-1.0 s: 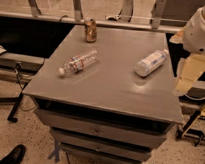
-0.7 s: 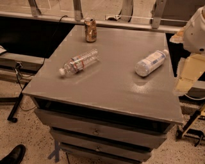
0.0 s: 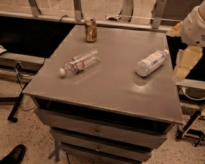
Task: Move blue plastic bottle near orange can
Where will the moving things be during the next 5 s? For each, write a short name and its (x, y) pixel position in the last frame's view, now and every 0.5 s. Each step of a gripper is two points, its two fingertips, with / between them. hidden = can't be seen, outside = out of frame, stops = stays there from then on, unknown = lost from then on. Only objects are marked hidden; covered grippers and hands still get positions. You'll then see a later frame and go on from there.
blue-labeled plastic bottle: (151, 63) (151, 63) (151, 63) (150, 63) (149, 62) (148, 53) (149, 43) (143, 39) (133, 32) (126, 32) (123, 30)
robot gripper with yellow fingers: (177, 80)/(167, 34) (170, 77)/(158, 36) (162, 74)/(149, 39) (155, 72)/(146, 47) (147, 69)/(142, 54) (146, 59)/(142, 45) (147, 50)/(143, 36) (140, 46)/(137, 32) (129, 38)/(128, 26) (121, 37)/(121, 25) (118, 35)/(118, 23)

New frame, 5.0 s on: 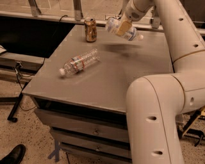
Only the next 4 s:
blue-labeled plastic bottle: (123, 30) (122, 30) (119, 33) (116, 38) (112, 40) (110, 39) (109, 41) stops
robot gripper with yellow fingers: (118, 35)/(118, 23) (116, 35)/(116, 24) (113, 38)/(114, 26) (109, 43)/(111, 31) (105, 45)/(107, 33) (103, 46)/(106, 32) (102, 50)/(108, 32) (120, 43)/(129, 17) (138, 37)/(149, 3)

